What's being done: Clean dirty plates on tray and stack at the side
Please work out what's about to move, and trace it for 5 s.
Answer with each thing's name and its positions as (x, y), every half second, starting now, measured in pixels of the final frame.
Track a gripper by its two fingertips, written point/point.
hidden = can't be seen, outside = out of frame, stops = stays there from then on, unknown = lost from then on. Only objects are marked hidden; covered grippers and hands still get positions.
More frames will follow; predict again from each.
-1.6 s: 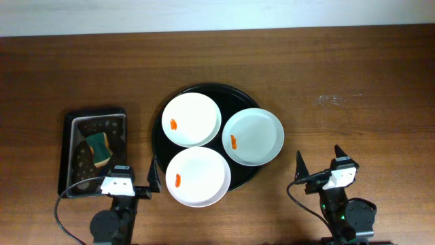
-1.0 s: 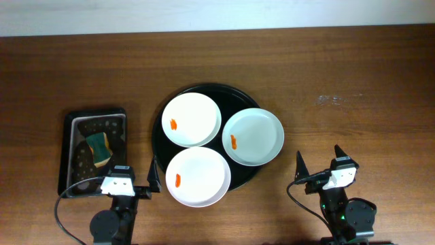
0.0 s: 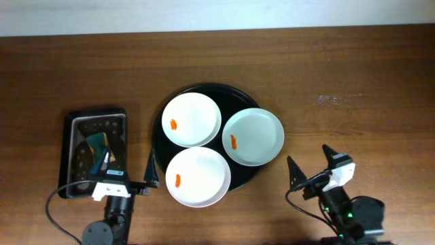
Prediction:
green and yellow sponge: (99, 150) (99, 151) (100, 152) (100, 153) (100, 153) (100, 154) (99, 155) (97, 157) (102, 160) (103, 152) (103, 146)
robot's left gripper: (111, 146)/(151, 150) (129, 110)/(164, 116) (98, 141)/(100, 140) (87, 142)/(97, 137) (82, 148)/(108, 133) (101, 161)/(102, 161) (101, 158)/(101, 158) (98, 149)/(98, 149) (100, 159)/(105, 156) (97, 142)/(97, 142) (104, 141)/(104, 141)
robot's right gripper: (290, 158)/(322, 146) (275, 105)/(303, 104) (268, 112)/(292, 109) (269, 112)/(292, 110) (269, 113)/(292, 110) (269, 114)/(292, 112) (269, 114)/(292, 111) (269, 114)/(292, 112) (269, 114)/(292, 112) (227, 118)/(244, 114) (209, 111)/(224, 108)

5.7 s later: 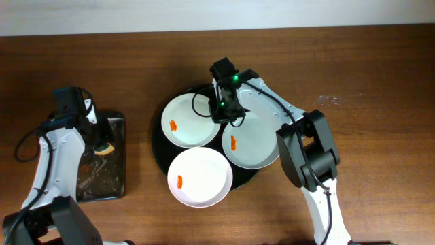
green and yellow sponge: (103, 146) (153, 134) (181, 127) (176, 127) (174, 128) (176, 128) (196, 126) (192, 126) (190, 125) (199, 132) (197, 131)
cream plate: (190, 120) (191, 120) (197, 120) (210, 115) (224, 98) (223, 102) (219, 111) stops
robot's left gripper: (103, 140)/(103, 140) (186, 118)/(186, 118) (168, 127)/(168, 127) (172, 123)/(177, 122) (167, 123)/(179, 120) (170, 121)/(178, 120) (192, 106)/(192, 106) (201, 125)/(201, 125) (186, 118)/(186, 118) (204, 124)/(204, 124) (186, 122)/(186, 122)
robot's right gripper: (218, 122)/(220, 121) (218, 123)/(220, 123) (217, 124)/(218, 124) (248, 100)/(248, 100) (240, 81)/(240, 81) (241, 88)/(241, 88) (237, 93)/(237, 93) stops

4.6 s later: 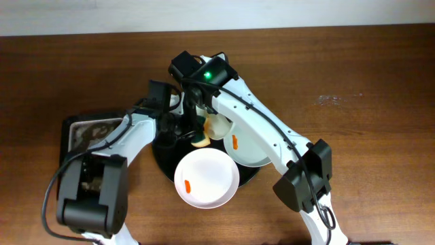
green and yellow sponge: (200, 134) (196, 130) (192, 127) (202, 131) (198, 125) (201, 121) (203, 120) (200, 120) (191, 117) (185, 116) (184, 117)
cream plate: (217, 113) (219, 112) (220, 110) (221, 109) (230, 112) (231, 111) (230, 112) (230, 113) (232, 110) (232, 102) (228, 86)
pinkish white plate: (207, 178) (207, 178) (207, 178) (207, 178) (206, 178) (205, 178) (203, 177) (200, 177) (197, 176) stops
robot's left gripper: (203, 130)/(203, 130) (198, 126)/(198, 126) (192, 119)/(192, 119) (210, 129)/(210, 129) (199, 118)/(199, 118) (207, 116)/(207, 116) (206, 115)/(207, 116) (209, 101)/(209, 101) (199, 112)/(199, 112) (189, 111)/(189, 111) (187, 111)/(187, 111)
robot's right gripper: (235, 95)/(236, 95) (235, 94)/(235, 94) (233, 95)/(233, 95) (235, 92)/(236, 92) (233, 94)/(236, 92) (254, 113)/(259, 114) (247, 118)/(249, 118) (251, 104)/(251, 104) (249, 97)/(250, 97) (250, 72)/(250, 72) (242, 68)/(242, 68)

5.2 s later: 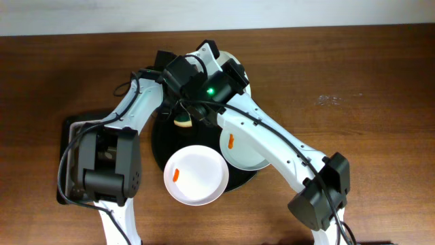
green and yellow sponge: (184, 117) (180, 118) (141, 137) (107, 155) (109, 162) (109, 162) (109, 162) (108, 160) (108, 158) (108, 156) (120, 151)
cream plate: (226, 80) (343, 84) (347, 102) (351, 118) stops
pale grey-blue plate: (251, 141) (251, 141) (251, 141) (251, 140) (250, 137) (239, 131) (227, 124) stops
robot's left gripper: (187, 111)/(187, 111) (189, 108)/(189, 108) (185, 103)/(185, 103) (106, 153)/(106, 153) (103, 156)/(107, 154) (103, 156)/(107, 154) (103, 156)/(108, 154) (106, 152)/(107, 152) (108, 164)/(117, 160) (98, 153)/(112, 148) (110, 160)/(110, 160)
robot's right gripper: (241, 69)/(241, 68) (390, 102)/(390, 102) (368, 107)/(380, 118) (265, 108)/(284, 106) (273, 149)/(284, 150) (261, 124)/(261, 124) (255, 128)/(255, 128) stops

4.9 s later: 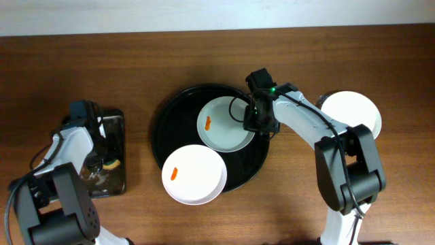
green and yellow sponge: (110, 161) (186, 91) (217, 127) (200, 122) (190, 120) (190, 120) (184, 118) (169, 113) (150, 117) (111, 156) (103, 163)
pale grey-blue plate: (226, 124) (226, 125) (227, 125) (241, 122) (251, 114) (254, 108) (274, 112) (317, 115) (351, 117) stops
pinkish white plate: (194, 174) (194, 174) (194, 174) (194, 176) (194, 178) (194, 178) (194, 178) (194, 178) (194, 178) (194, 178) (206, 147)
robot's left gripper: (110, 158)/(110, 158) (181, 94)/(181, 94) (218, 128)/(218, 128) (188, 105)/(188, 105) (191, 120)/(191, 120) (190, 119)/(191, 119) (190, 119)/(191, 119) (191, 118)/(192, 118) (127, 119)/(129, 119) (100, 163)/(108, 159) (100, 163)/(109, 159)
robot's right gripper: (254, 130)/(255, 130) (255, 130)/(255, 130) (255, 131)/(255, 131) (263, 130)/(263, 130) (261, 99)/(261, 99) (266, 98)/(267, 98) (346, 96)/(346, 96) (374, 127)/(382, 134) (269, 115)/(284, 114) (217, 169)/(232, 166) (238, 129)/(238, 129)

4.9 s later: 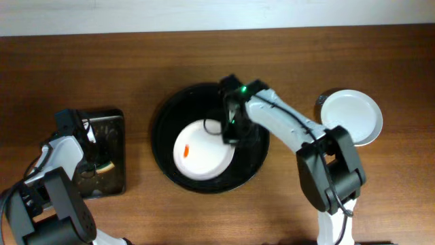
green and yellow sponge: (103, 163) (103, 163) (109, 165) (110, 167) (109, 168) (103, 159) (112, 126) (171, 127) (201, 140) (177, 127) (181, 125)
pinkish white plate: (204, 150) (214, 136) (214, 136) (214, 136) (214, 136) (214, 136) (214, 136) (215, 137) (215, 137) (214, 140) (248, 124)
robot's left gripper: (100, 163)/(109, 159) (100, 163)/(109, 158) (99, 157)/(109, 152) (106, 158)/(110, 157) (110, 163)/(110, 163) (94, 153)/(110, 147) (105, 156)/(105, 156) (192, 119)/(192, 119) (201, 140)/(201, 140) (177, 122)/(177, 122) (183, 121)/(184, 121)
robot's right gripper: (233, 146)/(234, 146) (242, 132)/(242, 132) (242, 131)/(243, 131) (243, 131)/(243, 131) (243, 132)/(243, 132) (243, 132)/(243, 132) (243, 132)/(243, 132) (243, 132)/(243, 132) (244, 133)/(244, 133) (244, 136)/(244, 136) (269, 108)/(269, 108)

